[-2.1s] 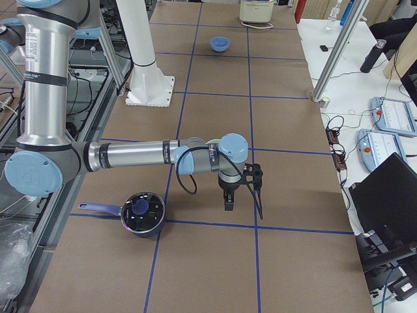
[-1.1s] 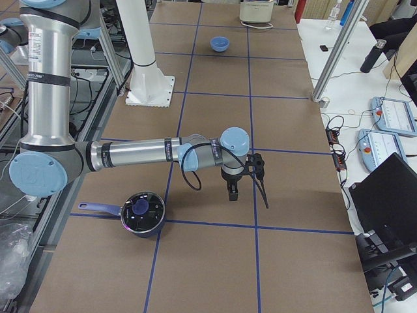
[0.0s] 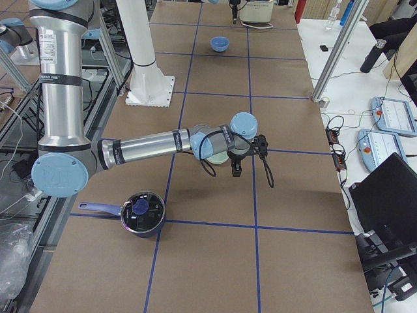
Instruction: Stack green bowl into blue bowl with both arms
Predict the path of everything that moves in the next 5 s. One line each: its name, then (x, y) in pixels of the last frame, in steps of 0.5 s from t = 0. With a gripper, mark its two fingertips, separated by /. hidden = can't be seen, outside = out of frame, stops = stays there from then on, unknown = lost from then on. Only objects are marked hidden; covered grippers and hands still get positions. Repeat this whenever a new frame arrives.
blue bowl: (220, 44) (220, 44) (220, 44) (220, 44) (220, 44) (221, 45) (225, 53) (230, 60) (233, 70) (234, 84) (234, 86)
robot's left gripper: (234, 20)/(234, 24) (228, 28)/(228, 32) (224, 31)/(223, 36) (220, 36)/(220, 40) (220, 39)/(220, 40) (221, 40)/(221, 40) (227, 43)/(227, 43) (231, 50)/(231, 50) (229, 64)/(229, 65) (229, 78)/(230, 79) (230, 83)/(230, 83)

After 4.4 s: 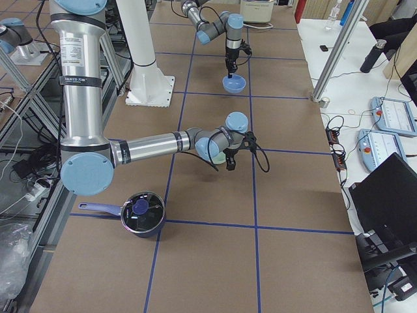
green bowl: (216, 152) (216, 152) (216, 152) (216, 152) (216, 152) (216, 152) (217, 151) (220, 146) (223, 141) (228, 130) (233, 108)
robot's left gripper: (229, 77)/(230, 78) (229, 83)/(230, 83) (230, 84)/(230, 84) (230, 75)/(233, 80) (240, 53)/(243, 59) (249, 40)/(251, 46) (251, 38)/(252, 44) (251, 38)/(253, 44) (251, 37)/(253, 43) (254, 31)/(255, 38) (254, 28)/(254, 35)
robot's right gripper: (225, 150)/(228, 167) (225, 150)/(228, 167) (225, 150)/(228, 167) (225, 150)/(229, 166) (223, 150)/(226, 166) (220, 152)/(223, 165) (220, 158)/(222, 164) (221, 159)/(221, 161) (223, 155)/(223, 156) (236, 136)/(236, 137) (244, 108)/(244, 109)

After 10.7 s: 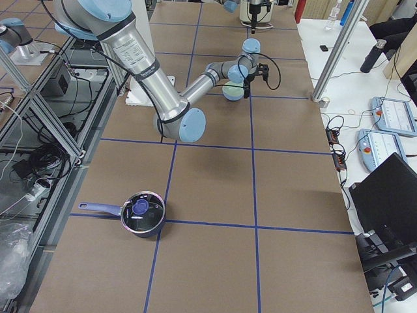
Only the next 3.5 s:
robot's left gripper: (253, 28)/(252, 34) (257, 20)/(255, 26) (257, 13)/(255, 19) (255, 10)/(253, 16) (251, 9)/(249, 15) (248, 7)/(246, 12) outside/(243, 1) outside
robot's right gripper: (244, 85)/(245, 98) (257, 86)/(258, 100) (265, 105)/(266, 121) (266, 133)/(266, 151) (247, 161)/(247, 182) (233, 181)/(233, 202) (226, 187)/(226, 209) (213, 198)/(212, 221)

